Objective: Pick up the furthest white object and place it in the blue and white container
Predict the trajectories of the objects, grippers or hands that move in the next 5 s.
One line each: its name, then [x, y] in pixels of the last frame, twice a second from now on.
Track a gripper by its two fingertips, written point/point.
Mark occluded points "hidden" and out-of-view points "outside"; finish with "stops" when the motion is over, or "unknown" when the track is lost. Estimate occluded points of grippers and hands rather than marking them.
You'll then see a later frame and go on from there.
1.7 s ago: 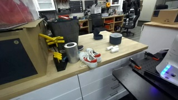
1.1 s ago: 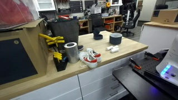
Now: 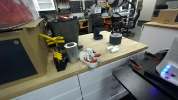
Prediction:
white cylinder: [110, 48] [110, 48] [110, 48] [110, 48] [110, 48] [110, 48] [108, 48] [106, 47] [102, 46] [97, 44] [97, 44]
white cylinder: [115, 47] [115, 47] [115, 47] [115, 47] [115, 47] [115, 47] [114, 47] [112, 47] [108, 45] [106, 44] [105, 43]
white cylinder: [115, 50] [115, 50] [115, 50] [115, 50] [115, 50] [115, 50] [114, 50] [112, 49] stops
gripper: [120, 33]/[112, 34] [114, 40]/[107, 42] [113, 42]/[105, 44] [117, 42]/[109, 44] [127, 42]/[118, 45] [129, 48]/[123, 51] [123, 53]/[122, 53] [117, 51]/[117, 51] [113, 47]/[113, 47] [111, 43]/[111, 43] [108, 34]/[106, 35]

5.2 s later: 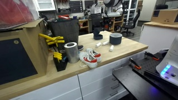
white cylinder: [98, 45] [98, 45] [98, 45] [98, 45] [98, 45] [96, 40] [103, 28] [115, 21] [117, 24] [116, 31] [113, 35]
gripper: [108, 31]/[104, 31] [106, 33]/[99, 33] [102, 39]/[95, 38] [100, 43]/[94, 42] [101, 46]/[97, 45] [98, 42]/[96, 42] [104, 29]/[102, 29] [117, 21]/[115, 21] [122, 26]/[119, 26] [119, 33]/[117, 34] [114, 35]/[112, 35]

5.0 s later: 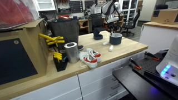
gripper: [114, 35]/[112, 35] [114, 34]/[112, 35] [117, 32]/[113, 34] [118, 30]/[111, 32] [120, 29]/[113, 32] [124, 30]/[116, 32] [121, 32]/[114, 33] [118, 34]/[115, 34] [115, 33]/[113, 33] [113, 31]/[112, 31] [115, 30]/[113, 31]

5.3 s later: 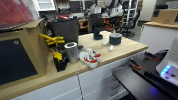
white cylinder: [114, 33] [116, 33] [116, 33] [114, 33] [113, 34] [113, 36] stops
gripper: [115, 30]/[113, 31] [117, 30]/[115, 31] [118, 30]/[116, 30] [116, 30]/[114, 30] [115, 32]/[114, 32] [115, 32]/[112, 32] [117, 31]/[110, 31] [117, 31]/[109, 30] [115, 30]/[107, 30] [116, 27]/[108, 28] [116, 27]/[108, 28]

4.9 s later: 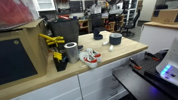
gripper: [116, 27]/[108, 28] [114, 27]/[107, 28] [114, 31]/[108, 30] [112, 33]/[110, 32] [110, 33]/[110, 33] [111, 33]/[111, 33] [113, 33]/[113, 33] [116, 34]/[115, 34] [118, 35]/[118, 35] [116, 32]/[116, 32] [113, 31]/[113, 31]

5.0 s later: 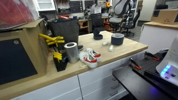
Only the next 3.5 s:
gripper: [113, 31]/[113, 31] [114, 34]/[114, 34] [115, 34]/[115, 34] [124, 34]/[123, 34] [121, 30]/[121, 30] [116, 29]/[116, 29] [115, 30]/[115, 30] [122, 23]/[118, 25]

